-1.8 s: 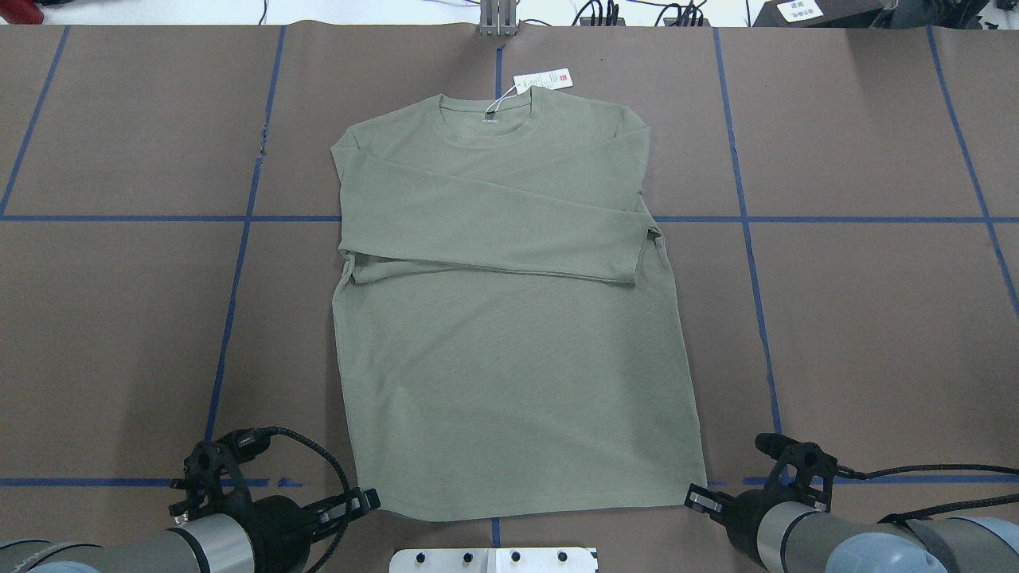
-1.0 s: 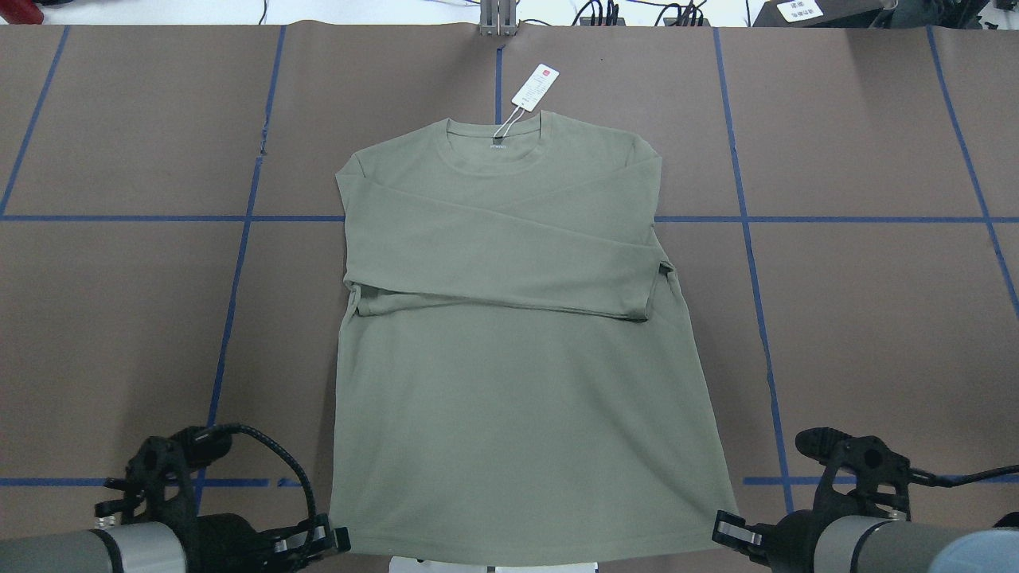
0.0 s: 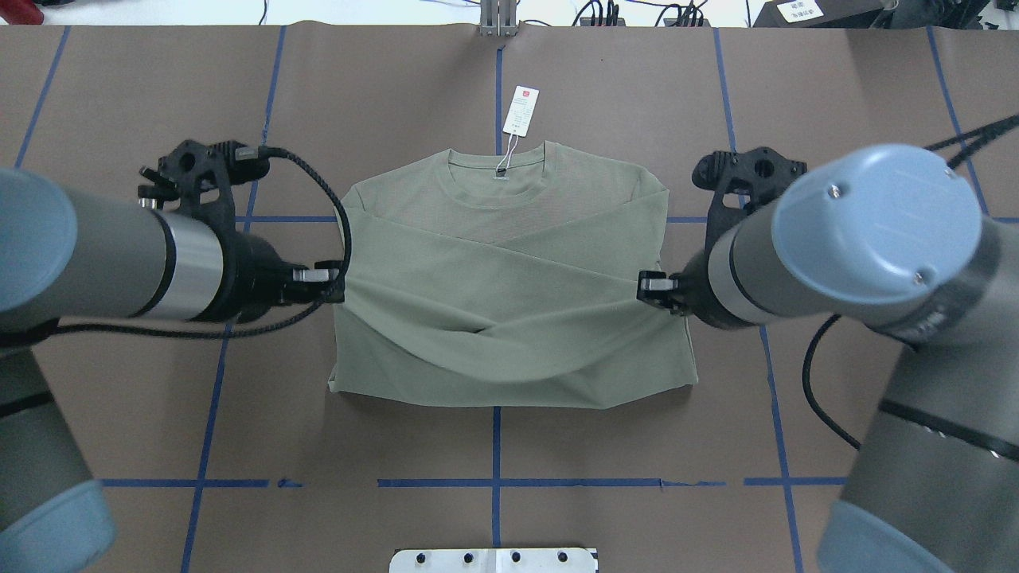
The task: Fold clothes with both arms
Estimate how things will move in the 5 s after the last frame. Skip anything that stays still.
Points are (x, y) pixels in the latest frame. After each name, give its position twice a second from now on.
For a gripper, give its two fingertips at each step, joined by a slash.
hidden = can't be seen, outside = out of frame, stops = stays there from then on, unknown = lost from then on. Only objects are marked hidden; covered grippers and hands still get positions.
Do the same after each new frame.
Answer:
olive green shirt: (506, 285) (503, 267) (502, 258) (503, 257) (503, 256) (503, 256) (503, 256) (503, 256) (503, 256) (503, 256) (488, 247)
robot's left gripper: (338, 297)/(340, 297) (315, 169)/(317, 169) (334, 159)/(336, 159) (337, 167)/(338, 167) (331, 166)/(350, 168) (307, 217)/(362, 221) (300, 303)/(347, 301) (309, 331)/(348, 328) (332, 345)/(352, 343) (346, 349)/(348, 348) (306, 302)/(307, 302)
robot's right gripper: (677, 310)/(679, 311) (666, 189)/(668, 189) (662, 151)/(664, 151) (658, 155)/(660, 155) (646, 159)/(663, 160) (648, 139)/(700, 138) (651, 137)/(708, 136) stops

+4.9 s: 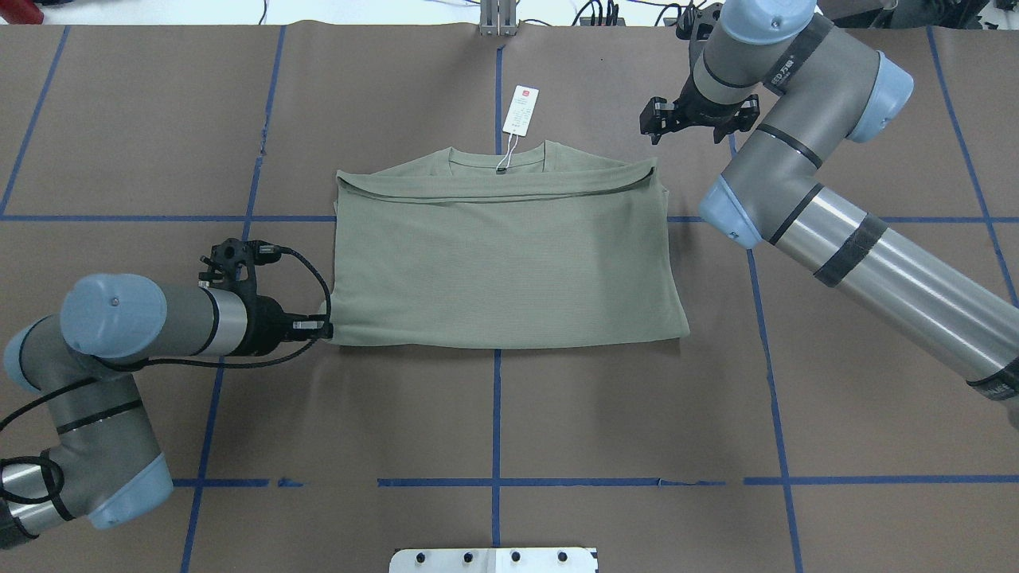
olive green shirt: (505, 253) (446, 232) (401, 203) (393, 193) stops
robot's left gripper: (329, 330)/(330, 330) (257, 214)/(259, 214) (257, 92)/(259, 93) (242, 53)/(268, 63) (216, 64)/(264, 77) stops
robot's right gripper: (655, 140)/(712, 139) (654, 140)/(711, 138) (651, 137)/(708, 136) (608, 134)/(666, 138) (518, 169)/(569, 188) (505, 218)/(542, 235) (511, 231)/(540, 243) (510, 237)/(537, 248) (512, 239)/(533, 247) (518, 243)/(520, 243) (509, 245)/(510, 246)

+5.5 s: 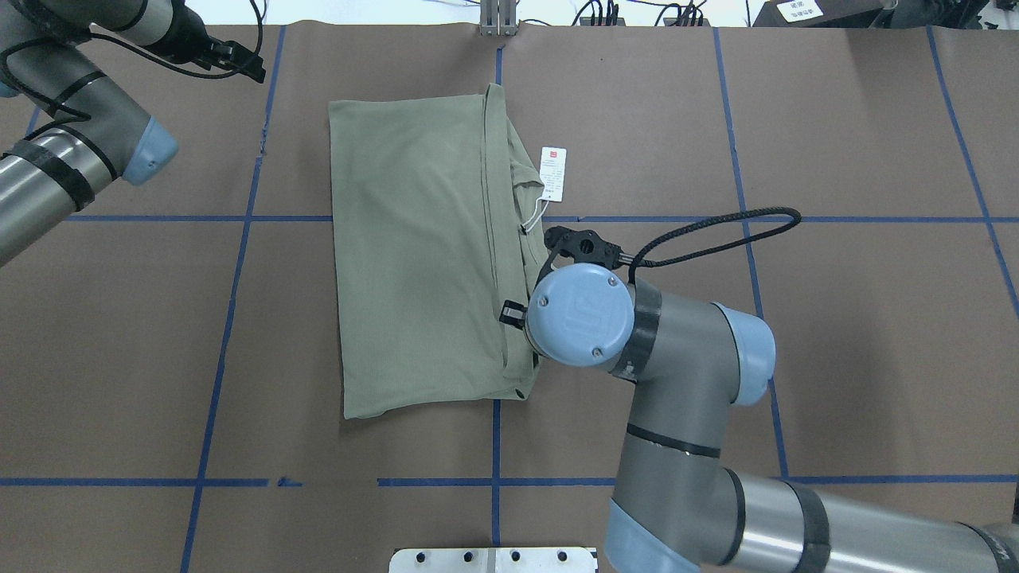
olive green shirt: (433, 251) (462, 295) (464, 300) (465, 301) (465, 301) (465, 301) (465, 301) (466, 301) (477, 313) stops
robot's right gripper: (544, 331)/(545, 332) (566, 402)/(567, 402) (551, 376)/(591, 379) (503, 390)/(566, 380) (513, 426)/(560, 406) (521, 440)/(561, 420) (538, 438)/(549, 432) (558, 438)/(559, 437) (598, 462)/(600, 462) (569, 450)/(608, 440) (552, 385)/(611, 366)

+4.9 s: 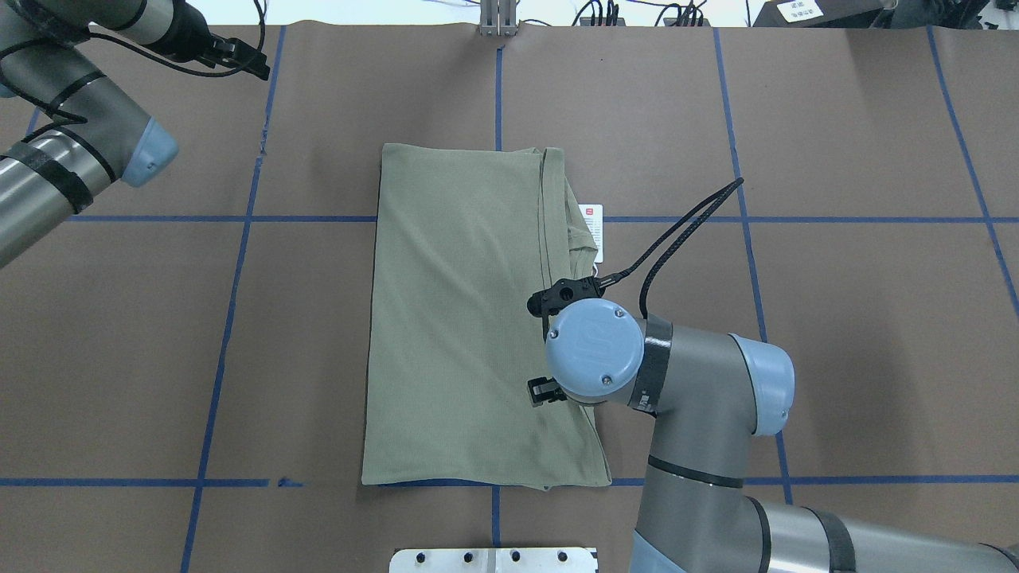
olive green shirt: (481, 318) (481, 318) (481, 318) (488, 318) (513, 322) stops
robot's right gripper: (555, 396)/(616, 378) (546, 381)/(603, 362) (564, 389)/(621, 370) (601, 378)/(658, 361) (639, 356)/(698, 341) (596, 319)/(656, 306) (566, 290)/(622, 272) (564, 281)/(618, 262) (577, 279)/(630, 259) (624, 251)/(677, 228) (669, 219)/(724, 195)

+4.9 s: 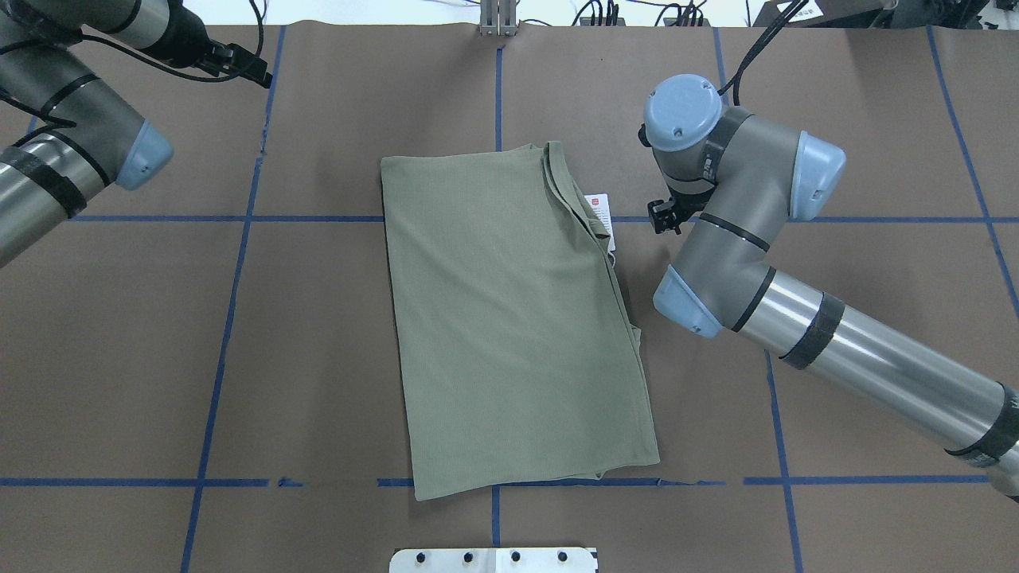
robot's left gripper: (223, 71)/(270, 83) (223, 72)/(270, 84) (222, 73)/(269, 85) (220, 76)/(267, 88) (219, 78)/(265, 90) (223, 76)/(269, 87) (241, 94)/(289, 94) (291, 236)/(340, 224) (358, 383)/(407, 361) (386, 450)/(426, 426) (389, 488)/(429, 467)
robot's right gripper: (675, 230)/(729, 206) (614, 192)/(669, 172) (547, 198)/(599, 180) (551, 211)/(601, 190) (572, 207)/(620, 182) (652, 178)/(699, 148) (650, 157)/(702, 143) (656, 191)/(707, 202) (666, 256)/(715, 283) (644, 301)/(689, 330) (640, 308)/(685, 337)

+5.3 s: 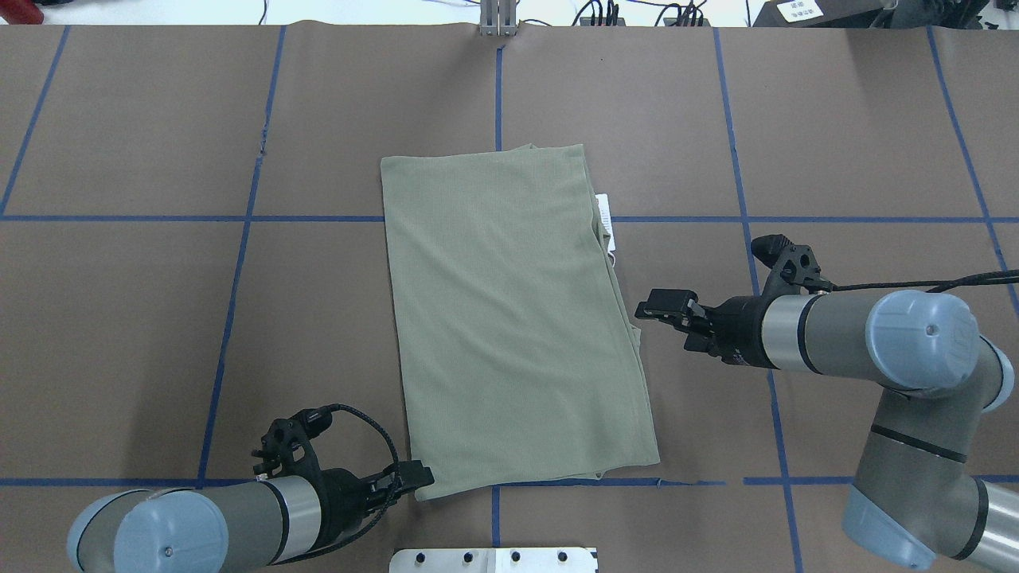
robot's left gripper: (395, 493)/(431, 474) (401, 498)/(435, 480) (407, 492)/(439, 476) (408, 487)/(439, 471) (412, 487)/(444, 471) (416, 487)/(447, 471) (415, 487)/(446, 471) (421, 486)/(447, 472) (435, 478)/(436, 477) (438, 473)/(439, 473) (443, 471)/(444, 471)
robot's right gripper: (639, 311)/(683, 340) (635, 316)/(680, 344) (634, 317)/(679, 346) (632, 317)/(677, 345) (632, 316)/(677, 345) (632, 316)/(677, 345) (632, 316)/(677, 345) (632, 316)/(677, 345) (625, 325)/(668, 360) (605, 369)/(647, 413) (579, 415)/(623, 460)

